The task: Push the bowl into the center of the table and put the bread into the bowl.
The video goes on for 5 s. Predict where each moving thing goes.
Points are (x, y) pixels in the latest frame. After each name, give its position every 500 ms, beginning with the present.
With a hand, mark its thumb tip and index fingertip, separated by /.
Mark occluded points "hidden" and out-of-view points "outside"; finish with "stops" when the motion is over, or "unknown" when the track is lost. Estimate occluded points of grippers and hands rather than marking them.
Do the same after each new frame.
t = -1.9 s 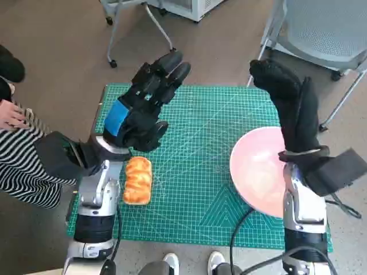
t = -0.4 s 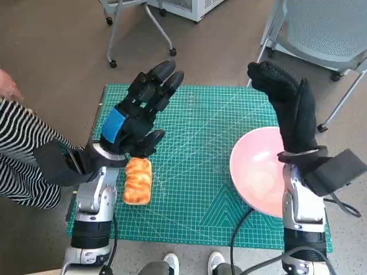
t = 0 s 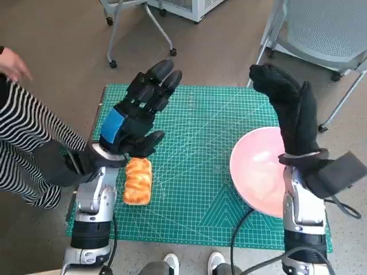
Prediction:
pink bowl: (278, 172) (278, 172) (278, 172) (278, 172) (278, 172) (276, 171) (263, 162) (248, 150) (230, 142) (215, 140) (210, 140)
left robot hand: (163, 133)/(171, 61) (161, 134)/(167, 63) (160, 135)/(165, 65) (159, 131)/(164, 62) (158, 128)/(163, 59) (154, 127)/(158, 58) (150, 127)/(153, 58) (148, 128)/(151, 58) (145, 129)/(148, 59) (144, 131)/(146, 60) (145, 132)/(147, 62)
right robot hand: (307, 83)/(252, 68) (356, 103)/(294, 80) outside outside (366, 160)/(356, 146) (360, 155)/(334, 139) (340, 141)/(314, 126) (323, 125)/(297, 113) (305, 110)/(279, 100) (289, 102)/(263, 95) (288, 100)/(261, 93)
human hand: (25, 69)/(32, 80) (30, 49)/(32, 62) (34, 53)/(38, 64) (34, 53)/(39, 63) (34, 54)/(39, 64) (33, 58)/(37, 68) (27, 59)/(30, 68) (27, 58)/(29, 69) (25, 58)/(27, 69) stops

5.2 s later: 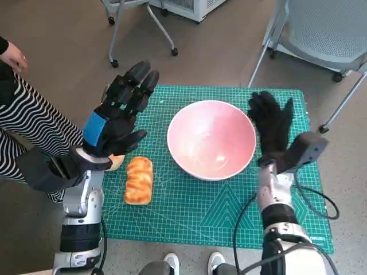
left robot hand: (145, 133)/(148, 63) (145, 133)/(148, 62) (140, 141)/(152, 67) (126, 157)/(156, 91) (111, 168)/(153, 130) (102, 178)/(153, 160) (102, 185)/(154, 173) (105, 189)/(156, 180) (113, 191)/(161, 183) (122, 189)/(165, 184) (124, 185)/(160, 183)
right robot hand: (291, 99)/(264, 92) (313, 92)/(272, 77) (333, 93)/(275, 69) (343, 100)/(272, 72) (342, 99)/(274, 72) (342, 99)/(275, 73) (343, 101)/(276, 76) (345, 104)/(278, 78) (348, 108)/(281, 81) (352, 112)/(285, 84) (356, 116)/(289, 86)

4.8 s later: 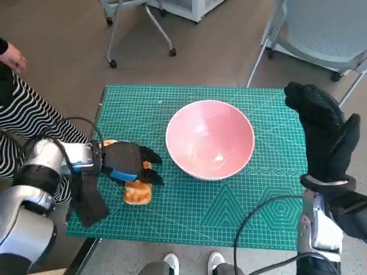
long ridged bread loaf: (138, 181) (135, 181) (131, 181) (137, 167) (164, 147) (215, 137) (226, 132) (228, 138) (216, 142) (208, 144) (206, 144)
left robot hand: (125, 186)/(163, 183) (121, 184)/(156, 182) (118, 183)/(148, 182) (122, 170)/(155, 171) (147, 152)/(185, 150) (197, 144)/(241, 138) (209, 140)/(249, 131) (213, 147)/(250, 136) (205, 141)/(252, 117) (181, 136)/(229, 101) (146, 134)/(187, 93)
right robot hand: (356, 115)/(288, 86) (356, 117)/(289, 87) (355, 118)/(289, 87) (356, 120)/(290, 89) (357, 121)/(291, 88) (356, 123)/(290, 92) (357, 123)/(292, 92) (357, 124)/(290, 93) (356, 124)/(290, 93) (354, 123)/(288, 93) (352, 122)/(286, 93)

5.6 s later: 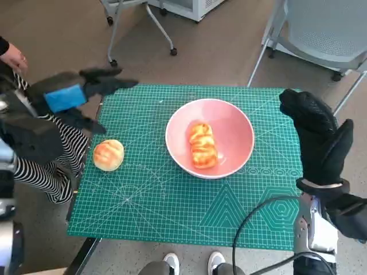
round bread bun: (108, 155) (108, 155) (108, 155) (108, 155) (111, 155) (112, 151) (116, 126) (138, 108) (187, 105) (226, 123) (232, 138)
left robot hand: (105, 131)/(137, 82) (103, 147)/(133, 102) (101, 163)/(129, 121) (103, 171)/(130, 133) (107, 173)/(131, 139) (107, 169)/(131, 138) (113, 143)/(135, 115) (133, 125)/(158, 99) (177, 123)/(210, 99) (215, 141)/(252, 121) (221, 153)/(258, 134)
human hand: (25, 60)/(26, 71) (25, 60)/(26, 71) (25, 60)/(26, 71) (25, 58)/(25, 70) (27, 57)/(26, 70) (25, 52)/(22, 66) (17, 40)/(17, 54) (13, 34)/(12, 47) (11, 36)/(9, 47) (9, 38)/(8, 48) (12, 36)/(13, 47)

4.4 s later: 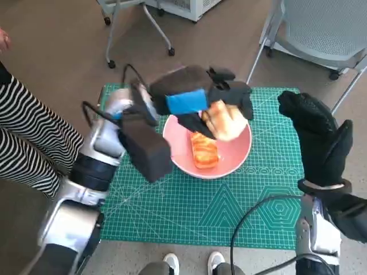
round bread bun: (225, 120) (233, 136) (229, 147) stops
left robot hand: (214, 138)/(251, 117) (222, 152)/(256, 136) (219, 153)/(264, 127) (210, 139)/(247, 91) (201, 125)/(231, 54) (188, 100)/(196, 21) (183, 96)/(191, 17) (181, 95)/(190, 16) (182, 96)/(192, 18) (185, 98)/(195, 21) (185, 99)/(195, 23)
right robot hand: (349, 121)/(282, 95) (353, 125)/(286, 96) (358, 127)/(290, 96) (362, 122)/(292, 91) (366, 117)/(293, 86) (366, 97)/(297, 59) (366, 79)/(292, 47) (366, 74)/(290, 44) (366, 75)/(291, 45) (366, 76)/(292, 46) (362, 76)/(290, 48)
human hand: (8, 38)/(7, 49) (12, 37)/(12, 48) (13, 33)/(15, 44) (13, 32)/(15, 43) (13, 32)/(15, 42) (11, 39)/(12, 51) (9, 51)/(11, 61) (18, 61)/(21, 72) (22, 72)/(25, 84) (23, 84)/(27, 96) (23, 90)/(27, 102)

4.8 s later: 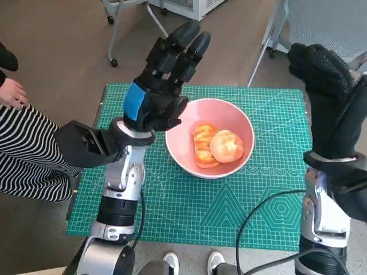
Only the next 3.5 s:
left robot hand: (186, 99)/(197, 22) (183, 99)/(194, 25) (181, 99)/(191, 27) (177, 101)/(186, 29) (172, 104)/(178, 32) (170, 109)/(171, 35) (168, 113)/(167, 36) (167, 116)/(166, 37)
right robot hand: (366, 76)/(292, 47) (357, 76)/(287, 50) (349, 76)/(282, 52) (339, 76)/(276, 54) (328, 74)/(268, 54) (319, 72)/(261, 55) stops
human hand: (24, 92)/(28, 104) (22, 88)/(27, 100) (21, 85)/(26, 96) (19, 82)/(24, 93) (15, 81)/(20, 92) (12, 81)/(16, 92) stops

